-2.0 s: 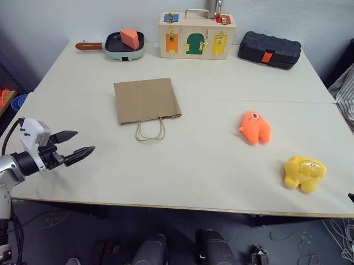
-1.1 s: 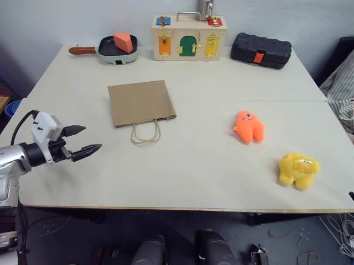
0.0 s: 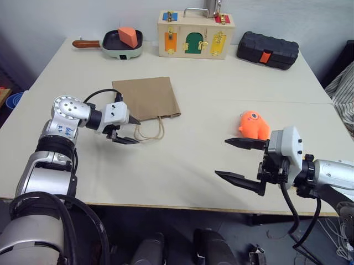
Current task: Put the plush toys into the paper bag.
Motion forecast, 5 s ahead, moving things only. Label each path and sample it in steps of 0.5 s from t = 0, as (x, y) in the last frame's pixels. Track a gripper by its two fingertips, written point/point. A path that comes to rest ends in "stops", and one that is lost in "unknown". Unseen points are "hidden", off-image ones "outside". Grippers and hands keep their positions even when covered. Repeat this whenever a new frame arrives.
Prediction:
brown paper bag: (146, 99) (147, 99) (148, 102) (178, 137) (183, 140) (168, 141) (166, 149) (165, 152) (165, 144) (170, 141) (172, 140)
orange plush toy: (254, 127) (256, 128) (257, 128) (250, 126) (250, 126) (250, 126) (249, 126) (244, 124) (246, 125) (249, 126) (250, 126)
yellow plush toy: hidden (304, 174) (305, 174) (299, 171) (299, 171) (299, 171) (298, 170) (293, 168) (295, 168) (298, 171) (299, 171)
left gripper: (141, 124)/(140, 142) (143, 129)/(142, 136) (150, 132)/(150, 134) (196, 125)/(197, 128) (202, 128)/(202, 130) (198, 96)/(198, 98) (207, 114)/(207, 117) (217, 105)/(217, 108) (211, 96)/(211, 98) (211, 83)/(211, 86) (207, 87)/(207, 90)
right gripper: (225, 141)/(215, 172) (223, 140)/(212, 171) (226, 138)/(216, 167) (208, 137)/(202, 146) (180, 144)/(178, 149) (170, 148)/(169, 152) (153, 159)/(153, 162) (153, 148)/(153, 157) (151, 141)/(150, 152) (158, 137)/(157, 148) (184, 132)/(183, 140)

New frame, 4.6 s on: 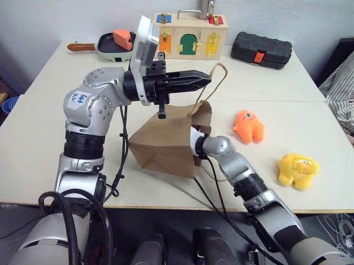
brown paper bag: (171, 140) (173, 140) (174, 140) (175, 141) (173, 141) (162, 142) (160, 146) (155, 145) (172, 145) (178, 146) (176, 145)
orange plush toy: (249, 126) (250, 126) (251, 126) (247, 127) (221, 128) (211, 139) (175, 148) (157, 151) (185, 148) (190, 150) (188, 149)
yellow plush toy: (298, 171) (299, 171) (300, 172) (301, 173) (302, 173) (300, 172) (299, 171) (299, 171) (298, 171) (304, 173) (284, 165)
left gripper: (211, 78)/(211, 81) (205, 90)/(205, 93) (199, 102)/(199, 105) (195, 111)/(195, 114) (194, 110)/(194, 113) (190, 97)/(190, 99) (202, 105)/(202, 108) (187, 104)/(187, 106) (196, 107)/(196, 109) (195, 114)/(195, 116) (195, 113)/(195, 116)
right gripper: (160, 137)/(159, 147) (190, 131)/(189, 139) (221, 125)/(219, 130) (241, 120)/(239, 124) (218, 119)/(215, 125) (207, 130)/(205, 137) (163, 137)/(160, 148) (144, 141)/(140, 150) (210, 113)/(200, 139) (301, 154)/(304, 161) (280, 156)/(277, 161)

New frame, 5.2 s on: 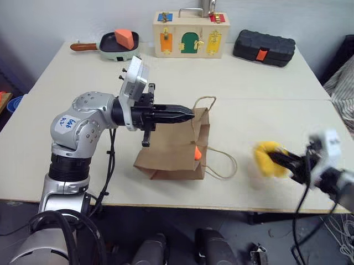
brown paper bag: (174, 145) (157, 149) (151, 151) (154, 151) (156, 150) (160, 149) (203, 125) (226, 112) (220, 110) (222, 111) (214, 111)
orange plush toy: (186, 149) hidden hidden hidden hidden hidden hidden (232, 116) (227, 116) (226, 118) hidden
yellow plush toy: (272, 160) hidden hidden (170, 143) (173, 142) (178, 141) (208, 125) (218, 117) (210, 115) (211, 116) hidden
left gripper: (194, 113)/(194, 116) (192, 111)/(192, 114) (189, 110)/(189, 113) (186, 111)/(186, 113) (187, 110)/(187, 113) (188, 109)/(188, 112) (193, 100)/(193, 102) (191, 84)/(192, 86) (188, 73)/(189, 75) (169, 94)/(176, 114) (188, 107)/(196, 127)
right gripper: (271, 150)/(268, 155) (190, 139)/(189, 145) (176, 128)/(171, 137) (205, 115)/(193, 129) (218, 122)/(210, 129) (216, 126)/(214, 129) (232, 100)/(231, 102) (242, 79)/(240, 81) (242, 76)/(241, 78) (287, 99)/(277, 105) (248, 114)/(243, 119)

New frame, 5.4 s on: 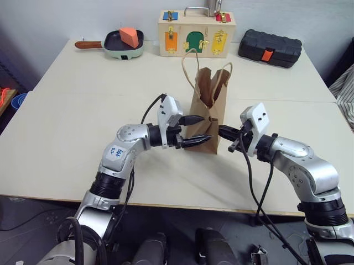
brown paper bag: (208, 112) (199, 110) (194, 109) (189, 107) (190, 106) (192, 105) (195, 103) (201, 101) (209, 118) (217, 139) (221, 148)
orange plush toy: hidden (201, 116) (197, 115) (192, 114) (191, 113) hidden hidden hidden hidden hidden hidden
yellow plush toy: hidden (188, 112) (185, 111) (181, 109) (182, 108) (183, 106) (185, 104) (190, 102) (198, 117) (206, 136) (210, 144)
left gripper: (204, 118)/(213, 136) (183, 121)/(194, 136) (168, 115)/(180, 131) (155, 106)/(169, 124) (152, 102)/(167, 120) (162, 103)/(177, 120) (173, 104)/(188, 120) (179, 103)/(184, 108) (174, 112)/(175, 119) (166, 123)/(166, 137) (143, 124)/(142, 145)
right gripper: (217, 127)/(216, 130) (203, 133)/(203, 135) (197, 133)/(197, 135) (193, 131)/(193, 132) (188, 130)/(188, 131) (185, 129)/(185, 131) (181, 129)/(181, 130) (184, 130)/(184, 132) (229, 133)/(224, 145) (285, 137)/(274, 160) (309, 137)/(298, 166)

